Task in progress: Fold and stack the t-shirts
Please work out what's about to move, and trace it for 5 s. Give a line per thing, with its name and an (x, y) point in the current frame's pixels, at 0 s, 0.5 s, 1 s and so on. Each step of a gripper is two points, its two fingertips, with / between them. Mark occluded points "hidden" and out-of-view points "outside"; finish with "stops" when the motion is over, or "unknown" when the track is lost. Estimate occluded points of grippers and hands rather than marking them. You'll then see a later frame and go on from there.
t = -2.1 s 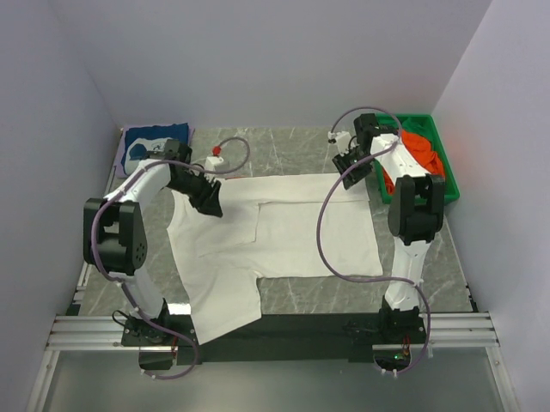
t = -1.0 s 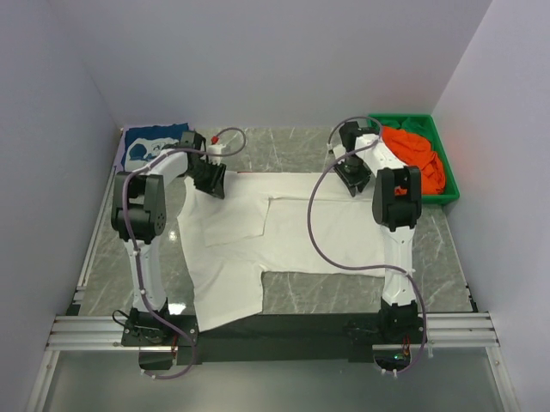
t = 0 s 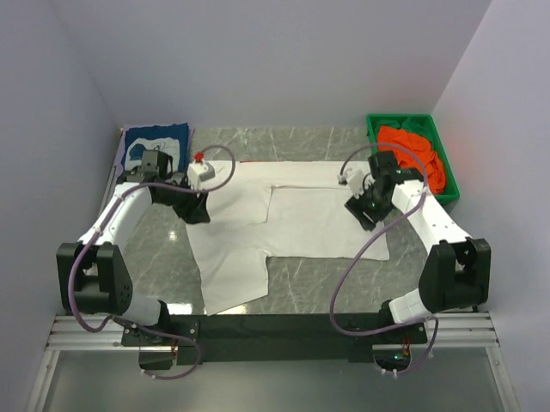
white t-shirt with red Coca-Cola print: (273, 218) (273, 218) (273, 218) (273, 218) (267, 228) (266, 224) (268, 210) (269, 202) stops
robot's left gripper: (203, 210)/(210, 219) (195, 247)/(201, 258) (202, 248)/(207, 259) (201, 256)/(201, 256) (189, 270)/(189, 270) (187, 251)/(187, 251) (190, 210)/(190, 210) (193, 194)/(194, 194) (180, 204)/(188, 208) (176, 220)/(186, 221) (177, 218)/(186, 219)
robot's right gripper: (364, 228)/(375, 215) (376, 262)/(381, 253) (380, 256)/(380, 256) (380, 253)/(380, 253) (379, 250)/(379, 250) (379, 239)/(379, 239) (371, 204)/(371, 204) (366, 191)/(366, 190) (365, 195)/(372, 188) (370, 215)/(379, 212) (367, 212)/(378, 210)

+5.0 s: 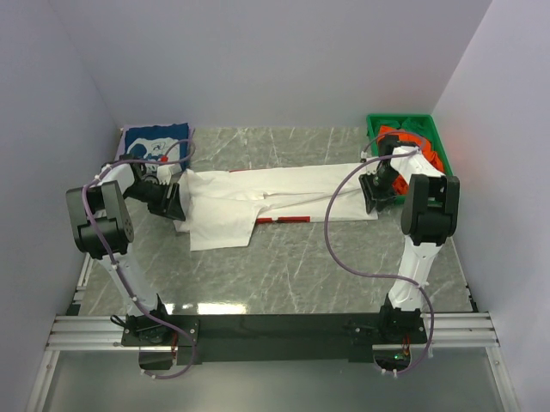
robot's left gripper: (177, 218)/(186, 219) (180, 209)/(185, 209) (179, 210)/(186, 210) (185, 220)/(191, 220) (188, 220)/(188, 220) (183, 230)/(183, 230) (172, 233)/(180, 236) (207, 246)/(208, 255) (219, 246)/(220, 258) (221, 257)/(221, 257) (222, 198)/(222, 198)
robot's right gripper: (367, 212)/(378, 210) (371, 212)/(371, 212) (371, 213)/(371, 213) (372, 213)/(372, 213) (372, 212)/(372, 212) (378, 216)/(378, 216) (375, 229)/(384, 226) (368, 223)/(381, 219) (367, 221)/(378, 218) (368, 217)/(379, 214) (367, 210)/(378, 207)

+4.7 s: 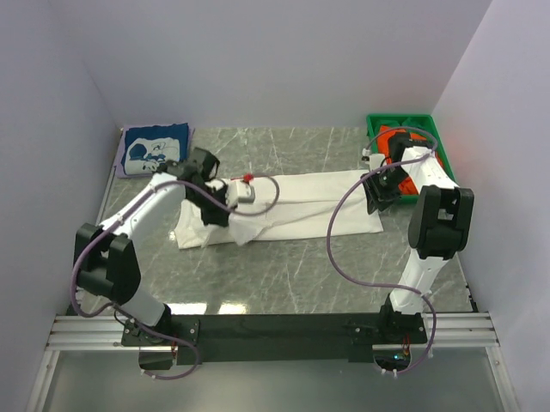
robot's left gripper: (226, 226)/(226, 226) (223, 183)/(223, 183) (222, 178)/(222, 178) (224, 201)/(229, 208) (203, 202)/(211, 210) (206, 207)/(211, 211) (200, 193)/(200, 193) (191, 214)/(194, 223) (227, 206)/(229, 214) (238, 214)/(241, 222) (240, 213)/(240, 214)
robot's right gripper: (368, 213)/(379, 210) (366, 210)/(377, 207) (365, 209)/(373, 208) (360, 205)/(369, 203) (343, 206)/(351, 203) (341, 204)/(348, 201) (341, 204)/(349, 201) (343, 205)/(350, 202) stops

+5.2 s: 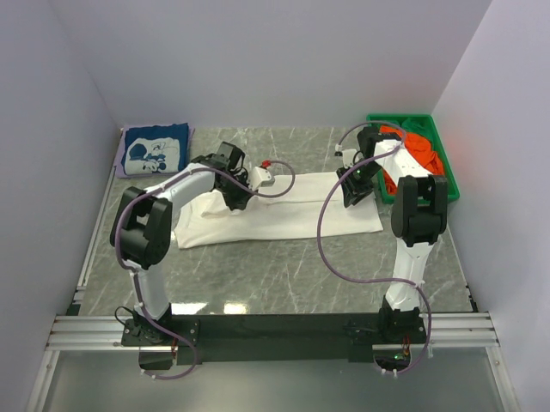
white t-shirt with red Coca-Cola print: (276, 209) (276, 209) (276, 208) (277, 205) (279, 220) (283, 225) (281, 219) (280, 217) (278, 217) (271, 211) (267, 209)
robot's left gripper: (245, 208)/(245, 208) (248, 217)/(251, 224) (226, 198)/(228, 200) (221, 200)/(224, 201) (211, 184)/(213, 185) (218, 212)/(218, 212) (238, 162)/(240, 163) (234, 151)/(238, 152) (239, 173)/(241, 173) (243, 159)/(247, 160) (232, 149)/(246, 153)
robot's right gripper: (345, 206)/(352, 204) (345, 206)/(351, 204) (340, 202)/(345, 200) (337, 209)/(342, 207) (333, 271)/(337, 268) (347, 236)/(350, 234) (330, 256)/(333, 254) (316, 252)/(318, 250) (309, 259)/(311, 257) (293, 255)/(296, 254) (290, 243)/(296, 238)

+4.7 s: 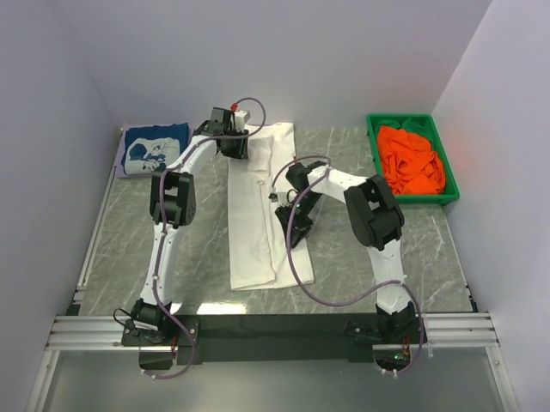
white t-shirt with red Coca-Cola print: (267, 209) (267, 209) (266, 209) (264, 209) (263, 209) (263, 209) (264, 210) (264, 203) (263, 189) (262, 183) (261, 180)
robot's left gripper: (240, 154)/(247, 156) (217, 131)/(234, 140) (188, 172)/(207, 184) (202, 249)/(208, 266) (238, 274)/(236, 292) (236, 277)/(235, 287) (237, 282)/(237, 282) (235, 262)/(235, 262) (230, 212)/(230, 212) (232, 182)/(232, 182) (230, 178)/(230, 179)
robot's right gripper: (287, 248)/(292, 247) (305, 244)/(309, 237) (298, 275)/(300, 269) (300, 264)/(302, 245) (307, 294)/(302, 273) (299, 288)/(296, 275) (302, 283)/(302, 283) (305, 262)/(305, 262) (296, 210)/(296, 210) (292, 178)/(292, 178) (289, 175)/(288, 172)

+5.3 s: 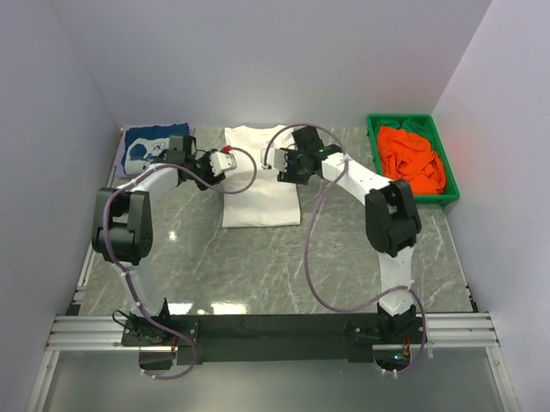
white t-shirt with red Coca-Cola print: (260, 179) (260, 179) (260, 179) (260, 179) (258, 190) (258, 215) (261, 230) (262, 216) (262, 211) (259, 209) (257, 209)
robot's left gripper: (216, 169)/(220, 181) (222, 209)/(226, 225) (229, 218)/(230, 234) (230, 224)/(230, 224) (224, 230)/(224, 230) (215, 257)/(215, 257) (218, 222)/(218, 222) (226, 186)/(226, 186) (225, 191)/(225, 191) (216, 185)/(216, 185) (218, 185)/(218, 185)
robot's right gripper: (294, 179)/(294, 163) (296, 230)/(295, 216) (295, 231)/(295, 218) (292, 220)/(292, 220) (293, 227)/(293, 227) (301, 254)/(301, 254) (300, 217)/(300, 217) (292, 184)/(292, 184) (289, 182)/(289, 182) (285, 172)/(285, 172) (282, 182)/(282, 182)

